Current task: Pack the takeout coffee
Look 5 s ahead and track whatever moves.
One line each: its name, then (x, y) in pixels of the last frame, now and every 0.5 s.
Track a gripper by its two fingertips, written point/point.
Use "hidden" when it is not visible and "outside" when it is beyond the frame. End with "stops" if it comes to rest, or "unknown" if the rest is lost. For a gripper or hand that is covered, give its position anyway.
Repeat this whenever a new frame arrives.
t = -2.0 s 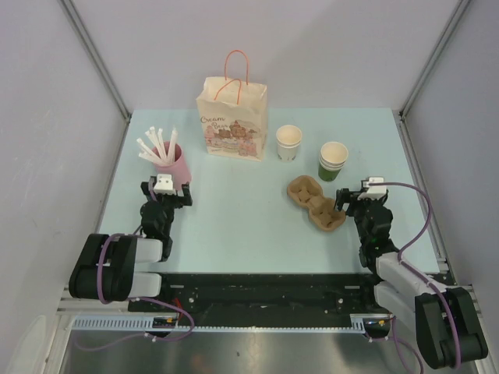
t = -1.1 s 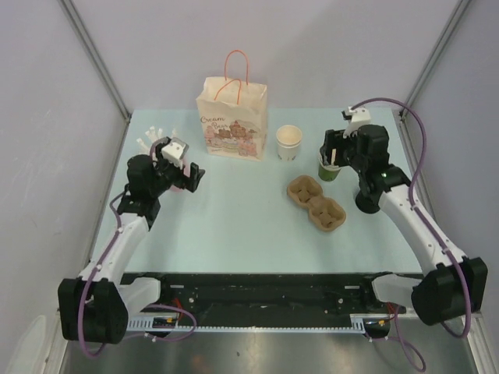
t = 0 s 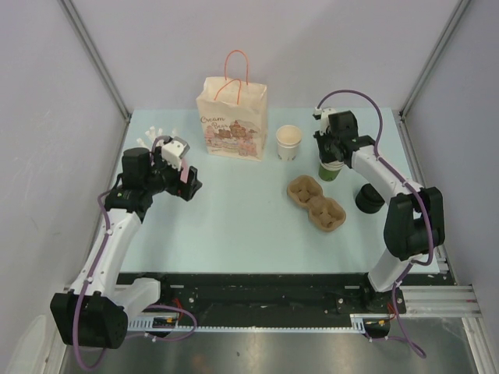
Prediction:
green paper cup: (333, 159) (333, 159) (330, 157) (325, 159) stops
stack of green cups: (331, 164) (331, 164) (329, 161) (324, 164) stops
robot's left gripper: (179, 170)/(200, 183) (180, 171)/(201, 184) (184, 172)/(203, 185) (251, 156)/(262, 162) (291, 157)/(302, 159) (301, 153)/(310, 153) (303, 151)/(311, 151) (307, 153)/(313, 153) (310, 153)/(314, 153) (307, 157)/(311, 157) (308, 157)/(312, 157)
robot's right gripper: (322, 156)/(323, 156) (325, 155)/(325, 155) (322, 153)/(322, 153) (315, 156)/(315, 156) (312, 162)/(312, 162) (312, 162)/(312, 162) (315, 160)/(315, 160) stops

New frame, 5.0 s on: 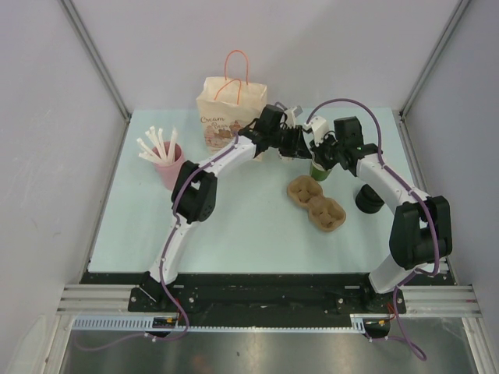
green paper cup: (322, 160) (322, 160) (322, 160) (322, 160) (323, 159) (325, 159) (326, 158) (325, 159) (324, 160) (328, 151) (323, 135)
robot's left gripper: (308, 157)/(312, 157) (306, 160)/(312, 159) (306, 154)/(313, 155) (307, 156)/(312, 157) (308, 155)/(313, 155) (309, 155)/(314, 155) (310, 155)/(316, 156) (310, 156)/(317, 156) (310, 158)/(315, 158) (310, 158)/(315, 158) (305, 146)/(311, 148)
robot's right gripper: (316, 160)/(316, 160) (316, 160)/(316, 160) (316, 160)/(316, 160) (316, 160)/(316, 160) (316, 159)/(316, 159) (318, 157)/(318, 157) (321, 157)/(321, 157) (319, 158)/(319, 158) (317, 159)/(317, 159) (320, 149)/(320, 149) (313, 142)/(313, 142)

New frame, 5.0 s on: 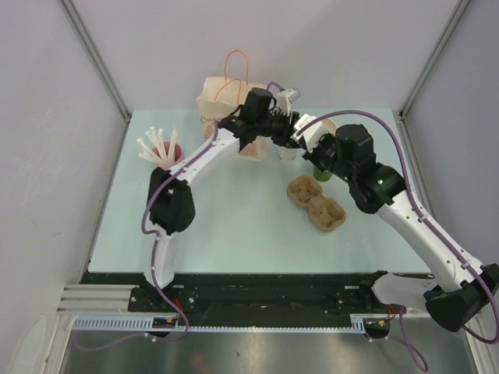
green paper cup: (323, 134) (268, 176) (235, 193) stops
white paper cup: (288, 140) (288, 140) (288, 140) (288, 140) (288, 140) (288, 140) (288, 140) (289, 148) (292, 151) (293, 153) (292, 157)
stack of white cups: (288, 145) (288, 145) (288, 145) (288, 145) (288, 145) (288, 145) (288, 145) (289, 153) (291, 155) (292, 158) (290, 161)
robot's left gripper: (301, 143)/(307, 145) (222, 136)/(233, 141) (172, 157)/(191, 163) (170, 159)/(191, 167) (171, 160)/(192, 168) (173, 162)/(194, 169) (176, 163)/(196, 170) (179, 163)/(198, 171) (202, 167)/(217, 175) (261, 162)/(271, 164) (273, 156)/(282, 157)
robot's right gripper: (308, 145)/(308, 145) (261, 185)/(261, 185) (230, 196)/(230, 196) (222, 207)/(228, 192) (249, 142)/(263, 130) (276, 143)/(285, 137) (279, 144)/(281, 143) (281, 145)/(281, 145) (282, 144)/(282, 144) (288, 151)/(288, 151) (285, 155)/(285, 155)

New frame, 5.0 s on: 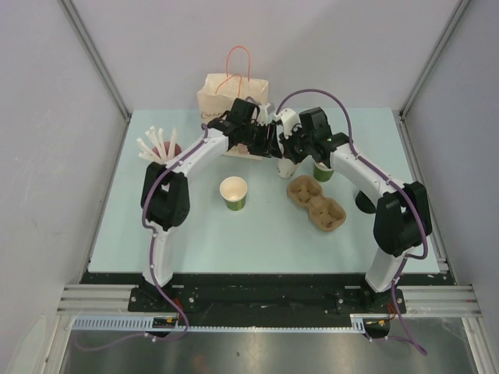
white paper cup: (292, 157) (291, 159) (295, 142) (288, 157) (275, 185) (269, 194) stops
robot's left gripper: (273, 156)/(282, 157) (273, 162)/(281, 162) (272, 167)/(280, 167) (264, 161)/(274, 165) (218, 149)/(233, 157) (196, 156)/(213, 163) (198, 156)/(215, 164) (201, 157)/(217, 165) (205, 162)/(220, 170) stops
robot's right gripper: (285, 155)/(285, 155) (283, 158)/(283, 158) (289, 142)/(289, 142) (284, 159)/(284, 159) (269, 195)/(269, 195) (261, 198)/(261, 198) (261, 192)/(279, 174) (378, 161)/(400, 166) (383, 183)/(398, 188) (379, 185)/(394, 188) (377, 186)/(387, 186)

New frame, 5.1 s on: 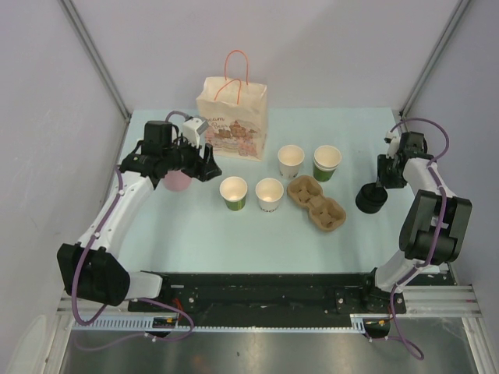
black cup lid: (373, 193) (371, 191) (371, 185) (356, 171) (285, 174) (237, 184) (233, 186) (232, 188) stops
robot's left gripper: (206, 164)/(221, 172) (206, 164)/(221, 172) (206, 164)/(221, 172) (204, 163)/(219, 171) (189, 172)/(205, 178) (184, 177)/(200, 183) (184, 178)/(200, 184) (185, 178)/(201, 184) (185, 178)/(201, 184) (201, 186)/(214, 192) (213, 186)/(217, 187)
robot's right gripper: (377, 186)/(385, 186) (379, 185)/(381, 185) (381, 177)/(382, 177) (383, 161)/(383, 161) (288, 167)/(288, 167) (238, 175)/(238, 175) (240, 176)/(240, 176) (239, 177)/(239, 177) (243, 175)/(243, 175) (239, 179)/(239, 179) (234, 184)/(242, 177)

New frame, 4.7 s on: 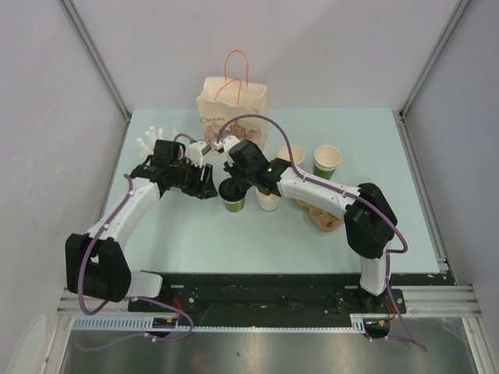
robot's left gripper: (205, 189)/(217, 193) (214, 186)/(217, 187) (218, 189)/(220, 189) (223, 190)/(223, 190) (225, 190)/(225, 190) (224, 191)/(225, 191) (220, 183)/(226, 186) (218, 184)/(224, 187) (218, 184)/(223, 186) (220, 189)/(225, 191) (221, 190)/(225, 192)
robot's right gripper: (238, 180)/(240, 179) (233, 184)/(244, 175) (233, 185)/(244, 177) (235, 186)/(243, 181) (240, 187)/(246, 184) (243, 185)/(247, 183) (237, 190)/(246, 184) (233, 179)/(246, 169) (239, 189)/(247, 186) stops

